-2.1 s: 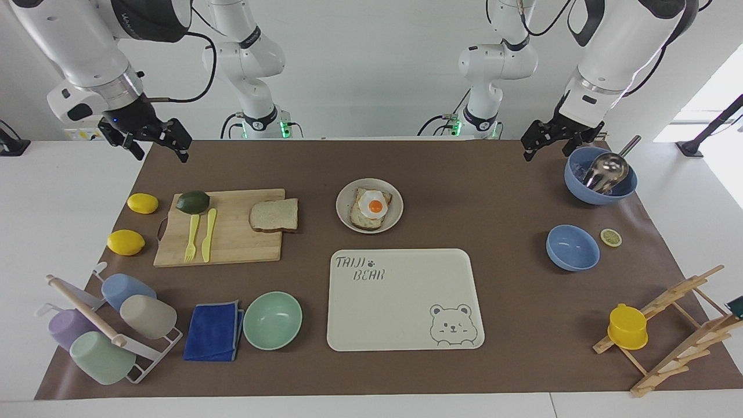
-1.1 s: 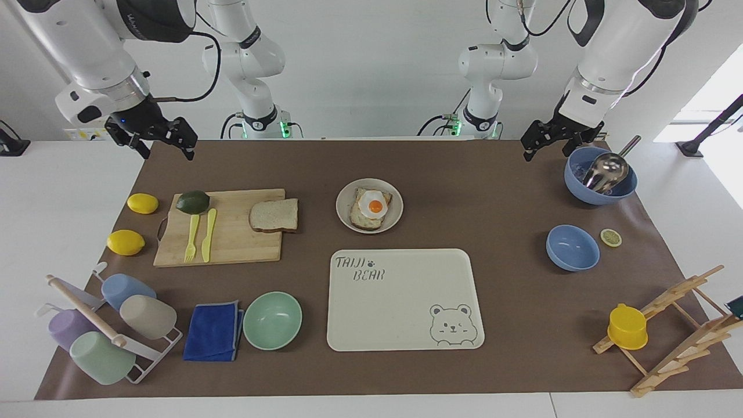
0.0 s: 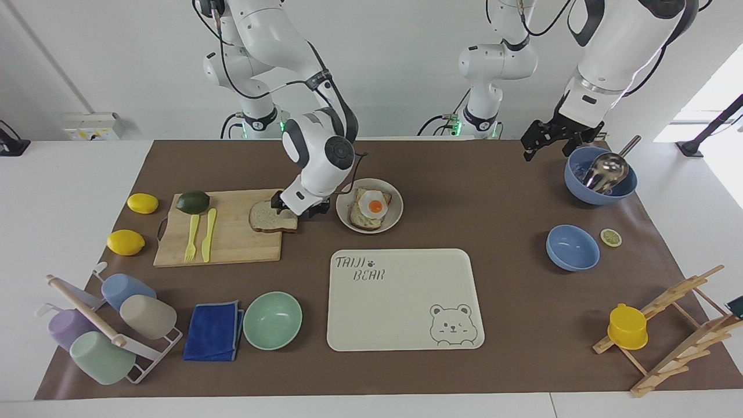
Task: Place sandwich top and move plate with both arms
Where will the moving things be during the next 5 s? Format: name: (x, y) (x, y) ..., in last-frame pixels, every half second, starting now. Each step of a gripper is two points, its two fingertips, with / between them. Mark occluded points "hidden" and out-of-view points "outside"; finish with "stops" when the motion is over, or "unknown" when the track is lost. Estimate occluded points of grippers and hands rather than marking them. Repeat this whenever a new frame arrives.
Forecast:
plain bread slice: (274, 215) (274, 216) (271, 216) (286, 212) (345, 199) (364, 208) (368, 210) stops
robot's left gripper: (530, 158)/(565, 153) (530, 158)/(565, 153) (530, 158)/(565, 153) (530, 158)/(565, 153) (530, 158)/(565, 153) (530, 158)/(565, 153) (530, 158)/(565, 153) (530, 158)/(565, 153) (529, 157)/(564, 152) (493, 158)/(528, 156) (432, 183)/(463, 183)
robot's right gripper: (279, 212)/(309, 215) (277, 209)/(303, 212) (277, 208)/(292, 210) (294, 203)/(298, 204) (355, 181)/(358, 182) (374, 194)/(377, 194) (378, 191)/(395, 190) (311, 174)/(347, 178) (201, 155)/(240, 160) (172, 161)/(212, 164) (166, 171)/(207, 171)

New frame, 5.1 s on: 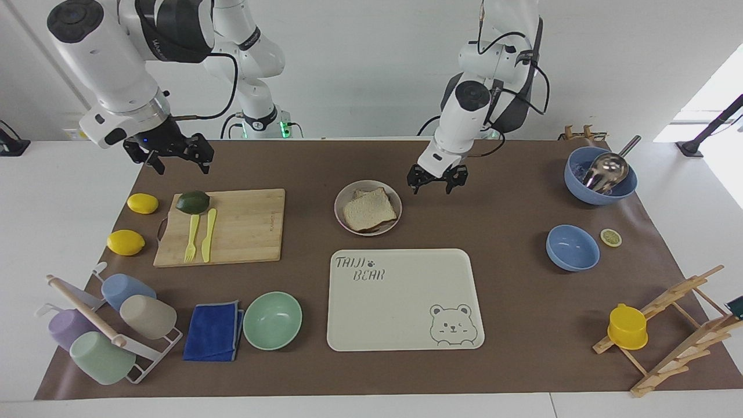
plain bread slice: (370, 209) (370, 209) (370, 209) (371, 209) (371, 212) (395, 241) (421, 273) (420, 292) stops
round beige plate: (368, 208) (368, 208) (368, 208) (369, 208) (369, 210) (391, 238) (416, 269) (416, 289) stops
bread slice with fried egg: (369, 211) (369, 211) (369, 211) (370, 211) (370, 213) (392, 241) (417, 272) (417, 291) stops
robot's left gripper: (417, 190)/(447, 190) (400, 203)/(425, 203) (395, 208)/(414, 207) (398, 208)/(404, 208) (398, 207)/(400, 207) (419, 216)/(420, 216) (451, 260)/(453, 260) (451, 285)/(453, 285) (449, 287)/(450, 287) (446, 287)/(458, 288) (471, 272)/(500, 275)
robot's right gripper: (164, 171)/(205, 170) (156, 166)/(197, 164) (152, 163)/(192, 165) stops

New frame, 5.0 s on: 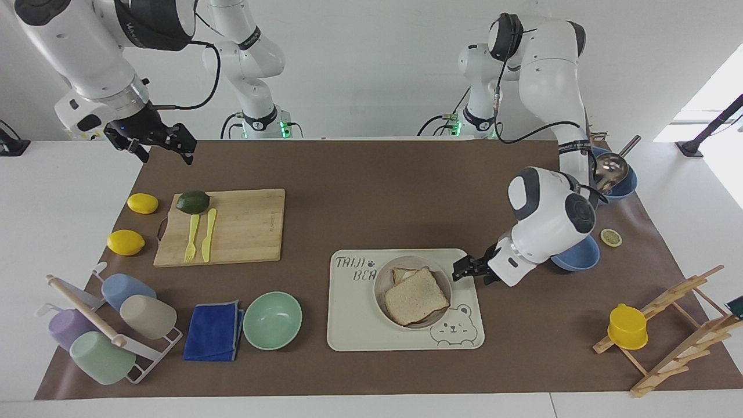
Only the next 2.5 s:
robot's left gripper: (471, 272)/(500, 275) (523, 220)/(559, 222) (557, 161)/(595, 159) (538, 151)/(574, 150) (549, 152)/(586, 151) (549, 152)/(586, 150)

